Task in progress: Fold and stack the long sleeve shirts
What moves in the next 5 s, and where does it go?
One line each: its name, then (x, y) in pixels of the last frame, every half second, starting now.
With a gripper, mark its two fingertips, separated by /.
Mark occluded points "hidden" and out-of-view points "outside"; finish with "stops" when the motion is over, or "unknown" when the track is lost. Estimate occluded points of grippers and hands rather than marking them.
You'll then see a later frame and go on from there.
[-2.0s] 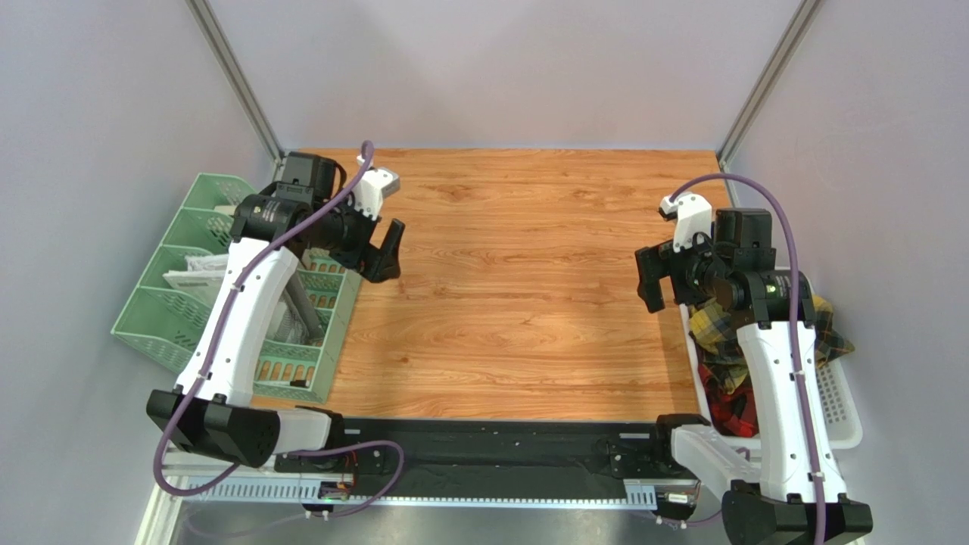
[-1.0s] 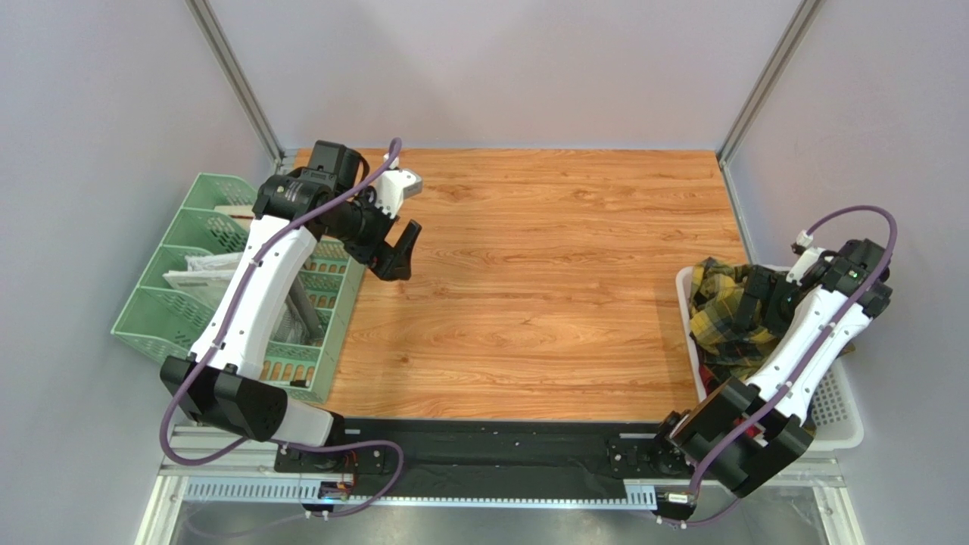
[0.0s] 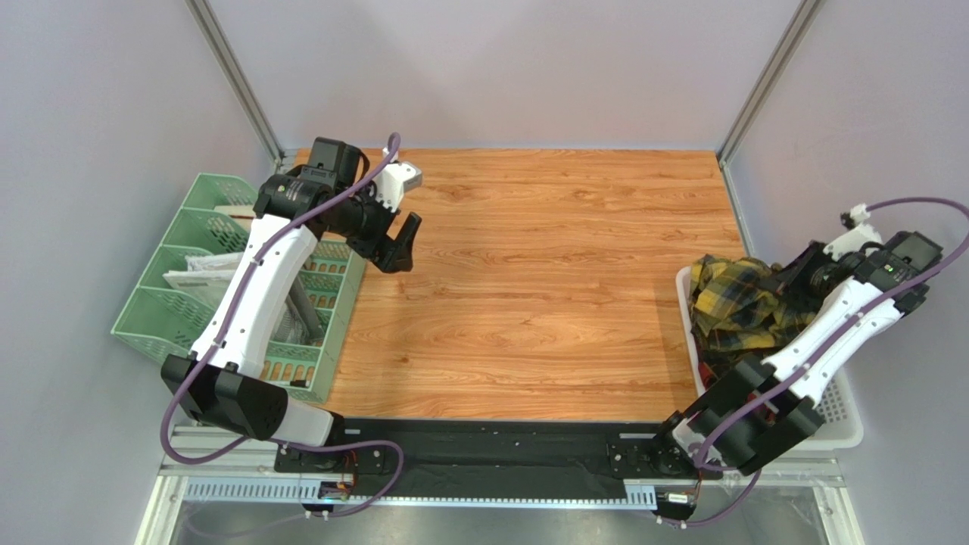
yellow plaid shirt: (751, 313) (690, 192) (563, 174) (527, 263) (527, 263) (527, 263) (527, 263) (517, 244) (520, 248) (539, 298) (538, 298)
robot's left gripper: (384, 244)/(412, 267) (368, 214)/(400, 229) (360, 206)/(393, 219) (383, 252)/(409, 276) (401, 278)/(424, 288) (403, 257)/(428, 267) (411, 256)/(438, 266) (409, 214)/(409, 214) (474, 237)/(474, 237) (454, 302)/(451, 322) (454, 263)/(470, 272)
robot's right gripper: (762, 284)/(762, 284) (716, 106)/(716, 106) (605, 86)/(613, 86) (598, 257)/(628, 256) (540, 304)/(563, 277) (546, 224)/(575, 201) (531, 224)/(557, 206) (532, 191)/(532, 191) (571, 264)/(599, 253) (600, 236)/(633, 228) (543, 234)/(572, 224)

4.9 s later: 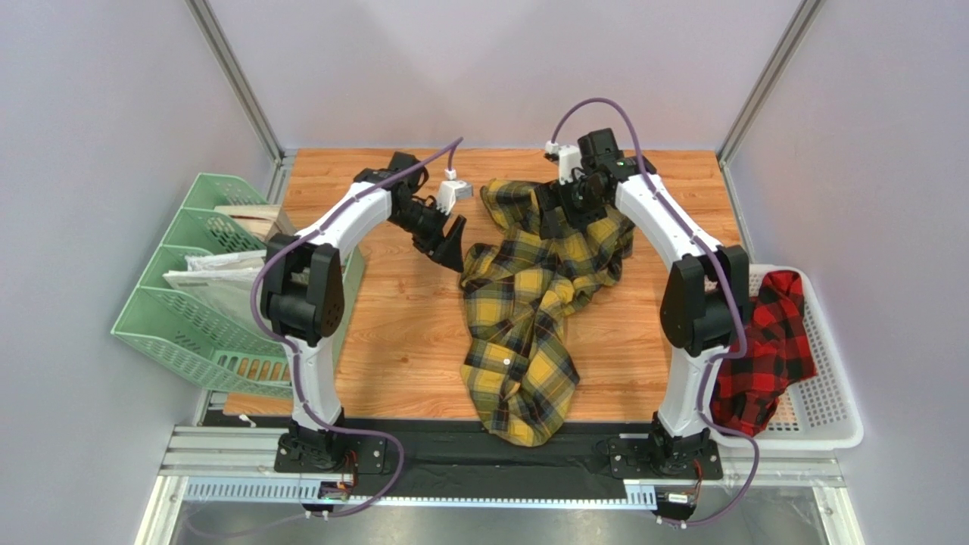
yellow plaid shirt: (538, 298) (528, 298) (477, 295) (457, 295) (459, 295) (460, 297) (477, 315) (485, 327) (484, 333) stops
robot's left gripper: (450, 260)/(464, 271) (469, 286)/(474, 287) (469, 171)/(469, 171) (439, 232)/(457, 237) (482, 293)/(482, 294) (434, 317)/(433, 322) (443, 219)/(452, 236) (447, 326)/(447, 326) (446, 293)/(448, 303) (483, 224)/(488, 242) (478, 220)/(486, 237)
robot's right gripper: (544, 237)/(574, 226) (570, 265)/(570, 265) (490, 335)/(495, 325) (524, 239)/(551, 226) (510, 232)/(537, 229) (501, 238)/(515, 236) (550, 276)/(550, 276) (565, 270)/(565, 270) (568, 239)/(591, 229) (535, 252)/(552, 247) (523, 261)/(523, 261)

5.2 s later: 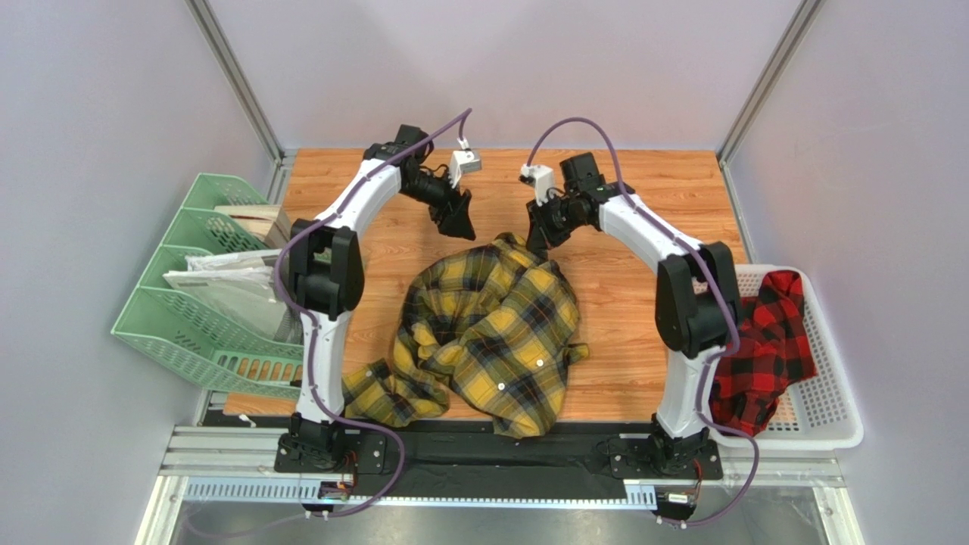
robot's left gripper: (471, 218)/(477, 238) (484, 180)/(490, 212) (505, 218)/(504, 249) (505, 233)/(504, 255) (518, 235)/(518, 235) (502, 254)/(502, 254) (491, 264)/(491, 264) (463, 246)/(462, 271) (483, 248)/(483, 268) (491, 255)/(491, 256) (448, 272)/(458, 278)
robot's right gripper: (528, 248)/(528, 248) (525, 239)/(525, 239) (528, 251)/(528, 251) (524, 261)/(524, 261) (527, 278)/(529, 273) (540, 259)/(564, 242) (526, 286)/(536, 278) (528, 307)/(528, 307) (547, 279)/(547, 279) (567, 259)/(567, 259) (564, 313)/(584, 291)

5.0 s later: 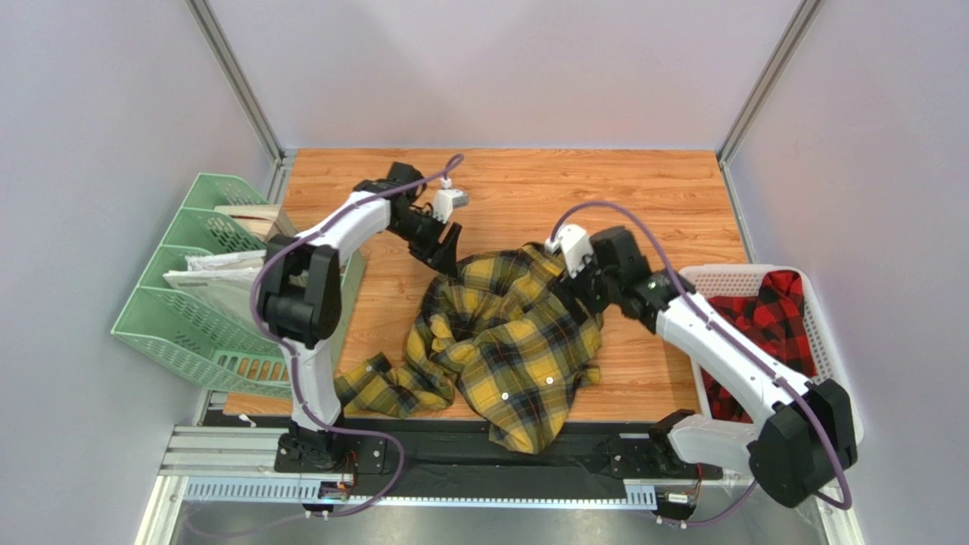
yellow plaid shirt: (497, 345) (497, 345) (497, 345) (533, 324) (551, 334) (547, 346) (544, 334) (542, 318) (548, 318) (562, 309) (571, 304)
robot's left gripper: (444, 267)/(457, 276) (404, 289)/(424, 296) (385, 292)/(405, 297) (403, 292)/(423, 303) (415, 261)/(438, 279) (436, 254)/(437, 255) (454, 164)/(454, 164) (479, 107)/(479, 107) (516, 130)/(516, 130) (510, 207)/(497, 224) (513, 179)/(502, 173)
robot's right gripper: (565, 308)/(588, 283) (492, 227)/(506, 203) (464, 281)/(467, 268) (568, 239)/(568, 239) (563, 293)/(563, 293) (554, 289)/(569, 282) (540, 253)/(559, 244) (524, 240)/(542, 226) (530, 219)/(530, 219) (586, 173)/(586, 173) (586, 183)/(586, 183)

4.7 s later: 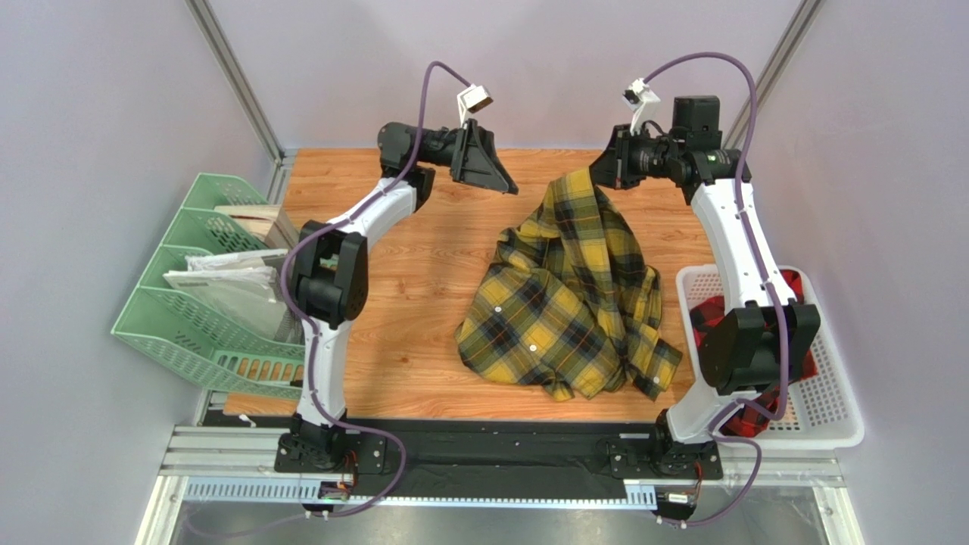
robot's left gripper: (519, 189)/(510, 187) (520, 182)/(519, 174) (470, 227)/(494, 259) (544, 277)/(548, 318) (559, 314)/(557, 320) (470, 266)/(468, 273) (600, 319)/(584, 349) (576, 353)/(575, 355) (545, 345)/(545, 345) (434, 288)/(434, 288) (431, 253)/(431, 291)
robot's right gripper: (583, 177)/(583, 177) (591, 184)/(591, 184) (606, 179)/(606, 179) (611, 176)/(611, 176) (617, 175)/(617, 175) (634, 188)/(634, 188) (635, 186)/(635, 186) (646, 186)/(646, 186) (650, 198)/(650, 198) (666, 211)/(666, 211) (663, 214)/(663, 214)

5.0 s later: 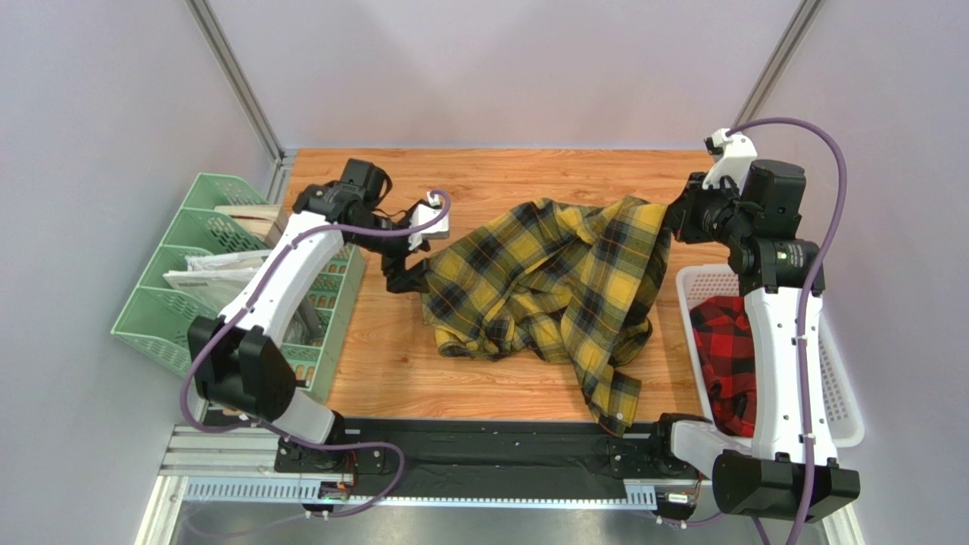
robot's left gripper: (431, 254)/(431, 291) (443, 313)/(443, 313) (424, 255)/(432, 269) (458, 317)/(464, 332) (474, 323)/(479, 339) (459, 299)/(463, 311) (440, 277)/(447, 294) (460, 297)/(468, 328) (436, 271)/(445, 297) (432, 271)/(435, 282) (423, 280)/(430, 300)

